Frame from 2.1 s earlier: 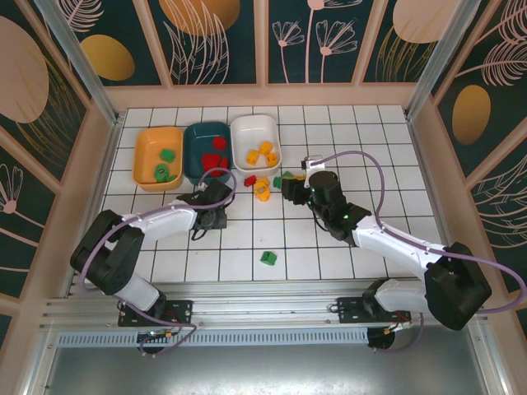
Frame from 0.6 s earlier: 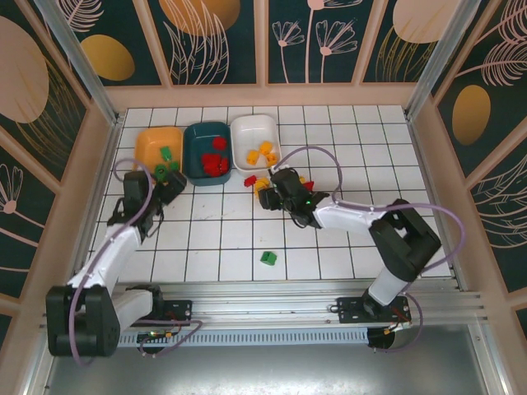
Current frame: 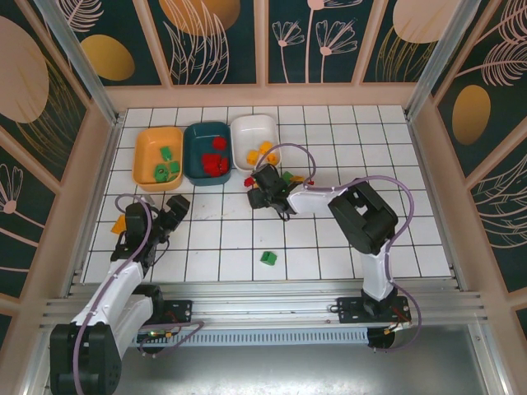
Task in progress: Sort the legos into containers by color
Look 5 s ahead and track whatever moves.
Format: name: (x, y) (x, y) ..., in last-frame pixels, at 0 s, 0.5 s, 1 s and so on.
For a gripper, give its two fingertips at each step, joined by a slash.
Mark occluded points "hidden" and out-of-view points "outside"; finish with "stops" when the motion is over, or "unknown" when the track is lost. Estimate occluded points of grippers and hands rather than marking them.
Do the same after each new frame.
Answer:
square red lego: (306, 187) (306, 187) (306, 187) (306, 187) (306, 187) (307, 188) (309, 191) (312, 192) (315, 195) stops
robot's left gripper: (172, 220)/(185, 201) (171, 220)/(184, 201) (181, 229)/(190, 211) (183, 224)/(191, 206) (186, 224)/(195, 207) (200, 225)/(210, 209) stops
robot's right gripper: (255, 196)/(272, 191) (262, 199)/(272, 195) (258, 163)/(269, 160) (259, 154)/(272, 151) (278, 163)/(296, 161) (296, 179)/(310, 179) (293, 181)/(305, 180) (305, 185)/(317, 185) (295, 185)/(308, 183) (296, 186)/(307, 185) (296, 181)/(304, 180)

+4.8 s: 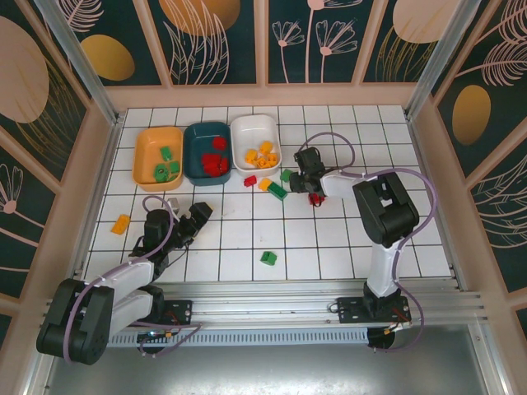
yellow lego brick: hidden (259, 144) hidden (249, 164) hidden hidden hidden hidden hidden hidden hidden
robot's left gripper: (201, 224)/(211, 208) (193, 218)/(206, 202) (167, 219)/(179, 196) (164, 219)/(176, 195) (176, 222)/(189, 200) (177, 220)/(190, 199) (178, 220)/(191, 199) (177, 220)/(191, 199) (178, 222)/(192, 201) (180, 226)/(193, 206) (186, 219)/(200, 201)
robot's right gripper: (295, 182)/(305, 181) (287, 165)/(295, 164) (249, 153)/(265, 150) (252, 175)/(270, 170) (245, 189)/(263, 186) (242, 187)/(259, 183) (241, 183)/(258, 179) (244, 181)/(254, 179) (232, 180)/(243, 177) (209, 162)/(221, 157) (226, 157)/(245, 149)

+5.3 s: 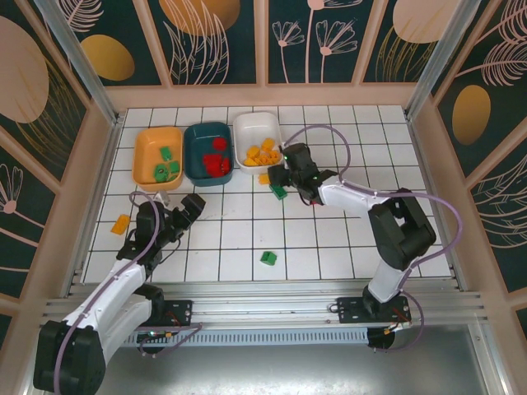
long green lego: (278, 192) hidden (265, 181) (210, 169) hidden hidden (169, 169) stops
long yellow lego: (120, 224) hidden hidden hidden hidden hidden hidden (120, 224) (121, 225) (130, 224) (134, 224)
robot's left gripper: (188, 216)/(202, 200) (164, 180)/(180, 160) (165, 196)/(182, 176) (149, 221)/(160, 196) (151, 219)/(160, 194) (153, 212)/(162, 189) (129, 235)/(135, 205) (102, 224)/(112, 195) (111, 218)/(122, 193) (125, 220)/(133, 198) (137, 224)/(146, 203)
robot's right gripper: (273, 171)/(292, 167) (274, 191)/(292, 186) (275, 193)/(282, 191) (193, 167)/(201, 163) (166, 168)/(173, 164) (164, 166)/(178, 156) (216, 158)/(233, 150) (246, 178)/(263, 172) (257, 181)/(275, 174) (260, 181)/(278, 174) (263, 185)/(281, 179)

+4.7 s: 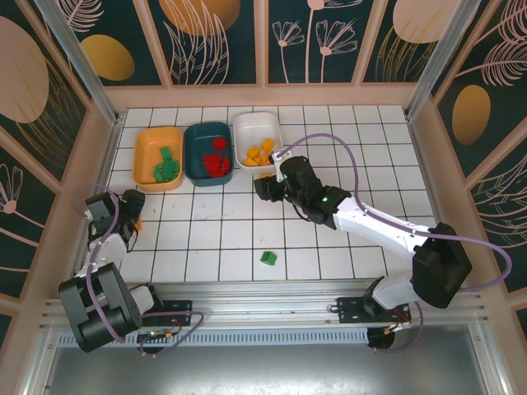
long yellow lego: (134, 224) (134, 224) (134, 224) (134, 224) hidden hidden hidden hidden (257, 140) stops
robot's left gripper: (131, 218)/(138, 197) (120, 216)/(131, 194) (125, 237)/(137, 218) (130, 231)/(139, 218) (136, 221)/(141, 214) (195, 168)/(201, 164) (256, 144)/(262, 142) (247, 142)/(267, 136) (179, 205)/(198, 189) (178, 224)/(192, 206) (180, 225)/(194, 208)
robot's right gripper: (259, 181)/(277, 174) (277, 193)/(295, 189) (290, 184)/(308, 184) (289, 184)/(307, 184) (289, 184)/(307, 184) (295, 182)/(312, 183) (298, 181)/(315, 183) (294, 185)/(312, 186) (261, 182)/(282, 180) (260, 184)/(278, 182) (260, 180)/(274, 178)

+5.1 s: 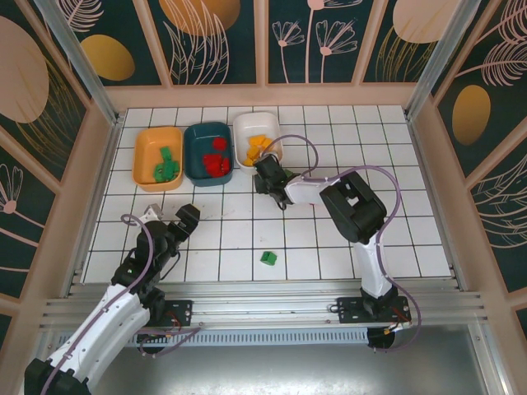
green lego cube: (268, 258) (268, 258) (268, 258) hidden hidden hidden hidden hidden (189, 194) (179, 171) hidden
robot's left gripper: (180, 225)/(194, 208) (184, 227)/(198, 210) (200, 230)/(214, 215) (193, 227)/(207, 210) (194, 230)/(210, 214) (199, 228)/(214, 213) (200, 229)/(215, 214) (178, 217)/(197, 200) (141, 216)/(154, 192) (155, 227)/(168, 204) (164, 229)/(176, 208)
robot's right gripper: (261, 180)/(273, 178) (264, 182)/(275, 180) (258, 147)/(276, 146) (256, 177)/(277, 171) (268, 260)/(288, 247) (270, 269)/(289, 255) (267, 258)/(282, 246) (260, 248)/(268, 242) (184, 194)/(191, 189) (173, 170)/(179, 166) (166, 164)/(183, 151)

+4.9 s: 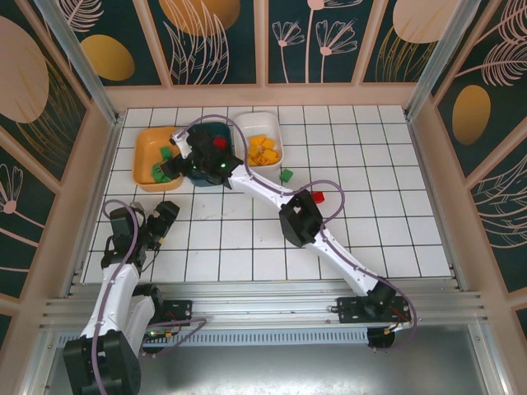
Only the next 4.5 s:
flat square green lego: (287, 175) (287, 175) (287, 175) hidden hidden hidden hidden (189, 165) (175, 167) hidden
robot's left gripper: (164, 229)/(175, 208) (168, 226)/(178, 208) (196, 221)/(210, 207) (199, 217)/(214, 203) (198, 216)/(213, 202) (197, 215)/(212, 201) (166, 200)/(180, 180) (146, 213)/(156, 189) (153, 220)/(163, 197) (156, 216)/(165, 195)
robot's right gripper: (164, 165)/(181, 152) (216, 151)/(238, 141) (281, 169)/(304, 170) (282, 170)/(300, 172) (289, 175)/(302, 177) (297, 179)/(308, 180) (271, 173)/(278, 173) (180, 165)/(186, 162) (172, 171)/(178, 168) (166, 171)/(180, 163)

